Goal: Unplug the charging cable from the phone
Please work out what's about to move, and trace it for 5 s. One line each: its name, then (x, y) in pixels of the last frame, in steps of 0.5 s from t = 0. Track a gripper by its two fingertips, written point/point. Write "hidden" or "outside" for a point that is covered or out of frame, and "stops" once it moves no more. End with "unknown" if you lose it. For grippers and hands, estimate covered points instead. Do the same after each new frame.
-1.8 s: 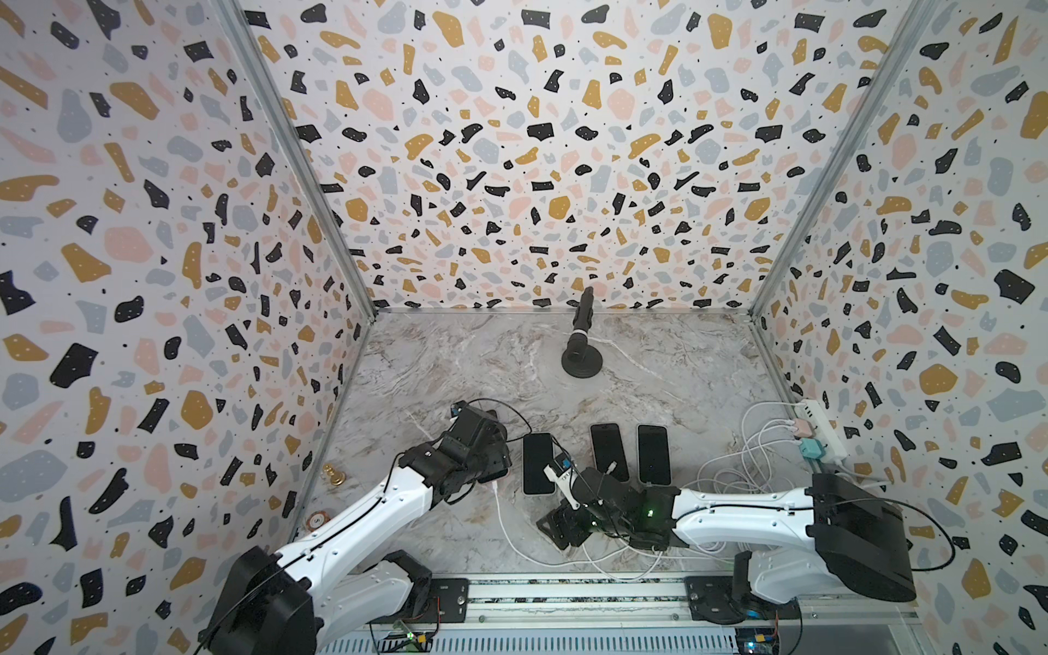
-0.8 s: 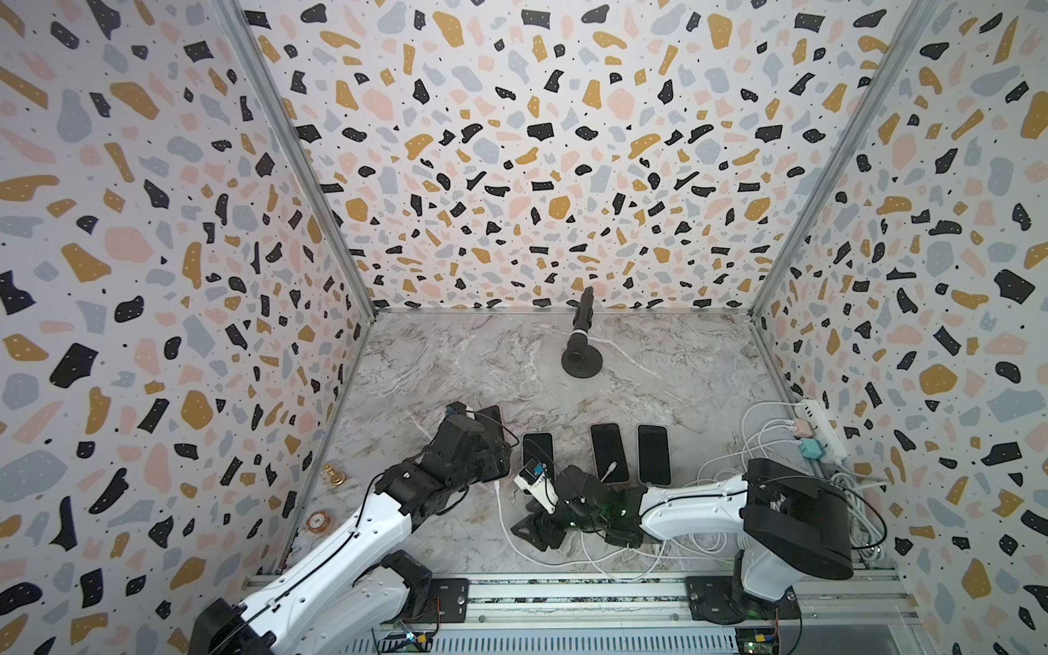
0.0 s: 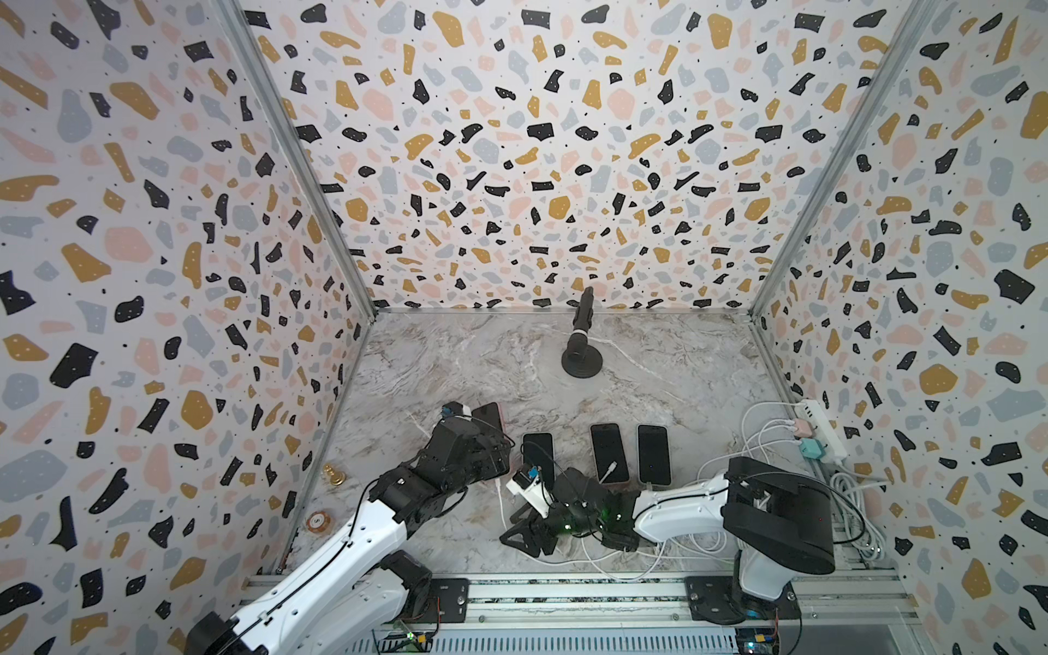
robot's right gripper: (500, 541)/(511, 522) (503, 536)/(508, 526) (505, 532)/(506, 530) (507, 531)/(508, 530) (510, 533)/(511, 532) (511, 535)/(512, 533) (511, 535)/(512, 533) (513, 537)/(514, 535) (518, 541)/(519, 539) (510, 546)/(517, 536) (531, 511)/(560, 486)

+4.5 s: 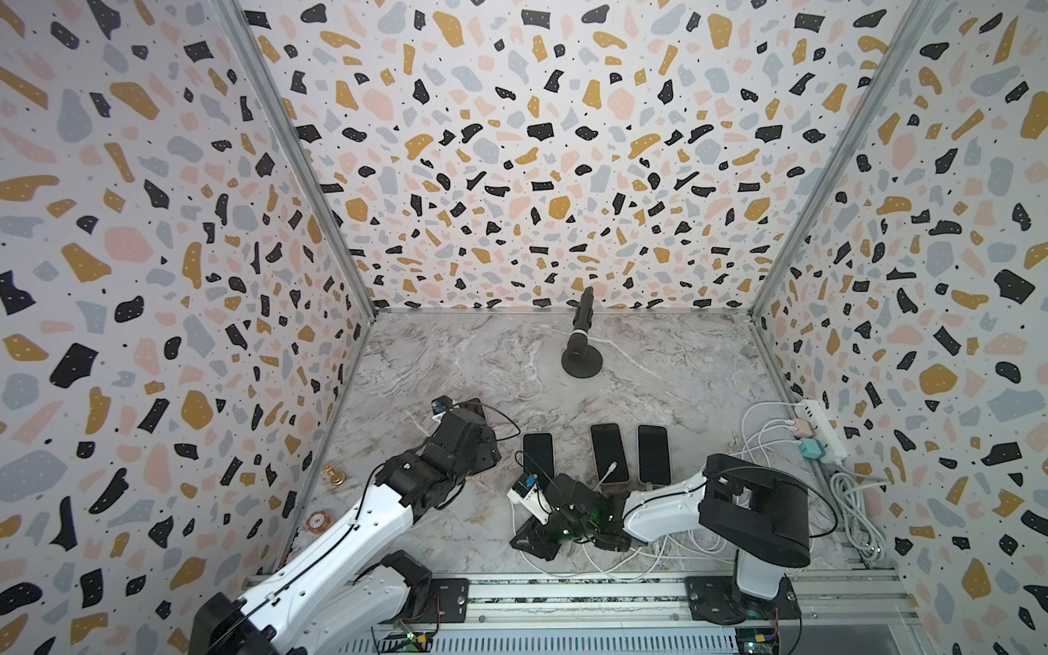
black smartphone: (477, 436) (481, 452) (486, 463) stops
robot's left gripper: (463, 452)/(493, 440) (467, 464)/(498, 452) (473, 476)/(503, 466) (471, 478)/(501, 469) (460, 476)/(503, 466) (426, 390)/(477, 380) (376, 415)/(420, 399) (390, 419)/(432, 408) (404, 417)/(446, 413) stops
robot's right gripper: (510, 546)/(517, 537) (526, 518)/(554, 491) (618, 469)/(658, 461) (638, 476)/(680, 472) (645, 474)/(687, 471) (685, 436)/(731, 446) (711, 418)/(761, 425) (732, 429)/(777, 444) (700, 414)/(741, 419) (688, 405)/(728, 405) (685, 406)/(725, 405)

